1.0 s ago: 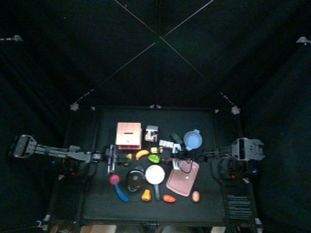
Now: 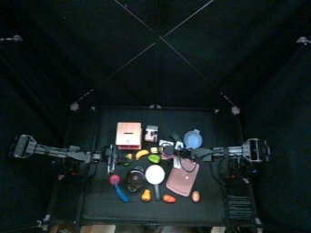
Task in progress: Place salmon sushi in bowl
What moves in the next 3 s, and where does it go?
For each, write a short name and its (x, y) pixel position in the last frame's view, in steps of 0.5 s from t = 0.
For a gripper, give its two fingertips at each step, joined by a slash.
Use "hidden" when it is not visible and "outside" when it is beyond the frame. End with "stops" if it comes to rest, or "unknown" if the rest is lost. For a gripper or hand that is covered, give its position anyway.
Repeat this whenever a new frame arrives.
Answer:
salmon sushi: (165, 157) (175, 149) (184, 140) (189, 139) stops
robot's right gripper: (166, 162)/(167, 153) (172, 155)/(175, 147) (181, 145)/(186, 138) (188, 142)/(193, 136) (189, 143)/(195, 137) stops

